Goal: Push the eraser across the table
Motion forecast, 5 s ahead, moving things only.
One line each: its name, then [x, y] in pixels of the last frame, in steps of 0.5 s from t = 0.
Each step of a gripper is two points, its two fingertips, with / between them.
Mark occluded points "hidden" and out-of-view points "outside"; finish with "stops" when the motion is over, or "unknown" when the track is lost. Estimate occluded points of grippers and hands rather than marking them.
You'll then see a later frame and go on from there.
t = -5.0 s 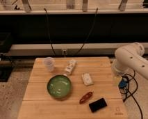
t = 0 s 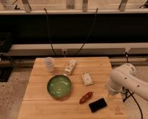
robot's right gripper: [109, 101]/[104, 89] [106, 98]/[105, 95] [105, 101]/[104, 100] [103, 103]/[102, 102] [100, 104]/[100, 103] [97, 105]/[96, 104] [95, 105]/[94, 103] [93, 104]/[92, 102] [94, 103]/[93, 101] [94, 102]/[93, 100] [93, 101]/[92, 100]

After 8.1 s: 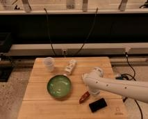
robot's right gripper: [93, 98]/[92, 97] [93, 98]/[92, 97] [93, 97]/[92, 96] [101, 92]/[101, 92] [106, 95]/[106, 95] [108, 98]/[107, 97] [109, 100]/[108, 100] [110, 102]/[109, 101] [110, 104]/[109, 103] [106, 106]/[105, 105] [104, 106]/[103, 105]

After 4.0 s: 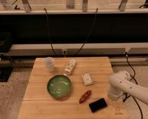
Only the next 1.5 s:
black eraser: [98, 105] [98, 105] [95, 106] [94, 106]
robot's right gripper: [110, 104]/[109, 103] [106, 106]/[105, 105] [104, 106]/[103, 105] [104, 106]/[103, 105]

